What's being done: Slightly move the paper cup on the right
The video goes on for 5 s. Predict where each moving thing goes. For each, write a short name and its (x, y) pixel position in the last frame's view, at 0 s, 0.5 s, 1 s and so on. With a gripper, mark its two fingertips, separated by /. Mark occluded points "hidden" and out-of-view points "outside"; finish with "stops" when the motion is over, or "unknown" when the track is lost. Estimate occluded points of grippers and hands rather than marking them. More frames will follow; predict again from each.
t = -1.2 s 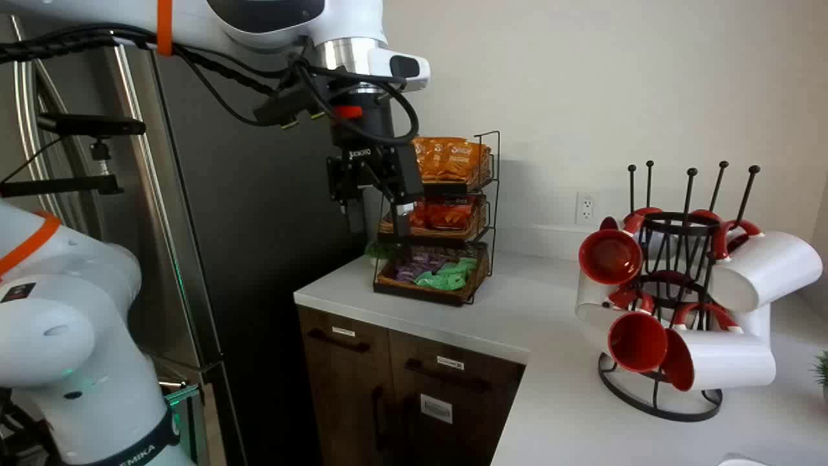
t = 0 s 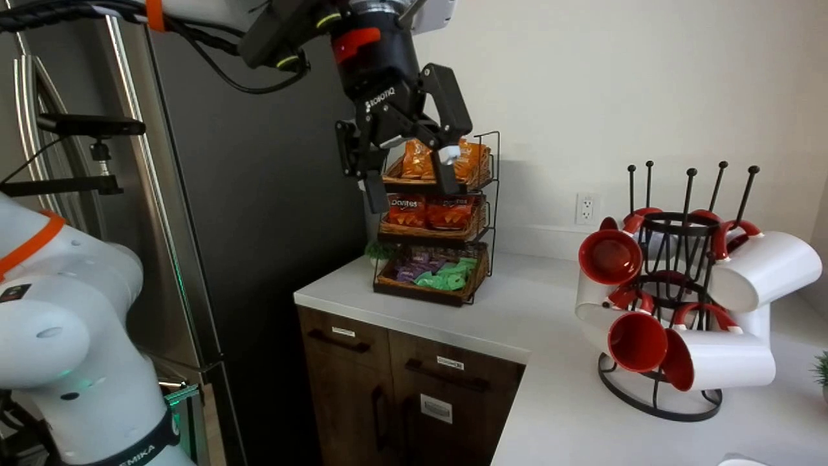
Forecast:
gripper: (448, 193)/(384, 212) (462, 189)/(391, 210) (465, 191)/(393, 212) (515, 251)/(439, 266) (532, 381)/(442, 369) (522, 458)/(434, 421) (555, 464)/(465, 426) outside/(527, 458) outside outside outside

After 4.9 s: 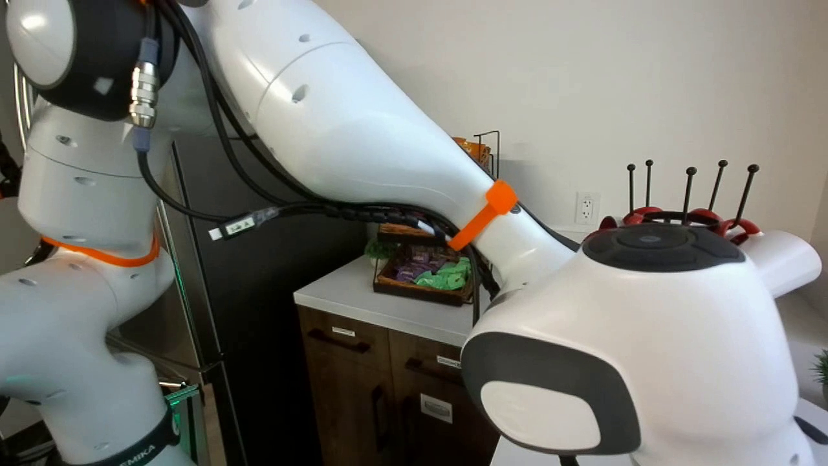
white cup with plastic cutlery: hidden hidden hidden (618, 449) (600, 451) (567, 455) (533, 458) (540, 457) (534, 450) stops
gripper: outside outside outside (616, 462)/(613, 460) (540, 413)/(537, 413) (502, 425)/(499, 425) (499, 450)/(497, 451) (524, 448)/(491, 451) (553, 429)/(480, 432) (531, 434)/(453, 416) (527, 355)/(461, 328)

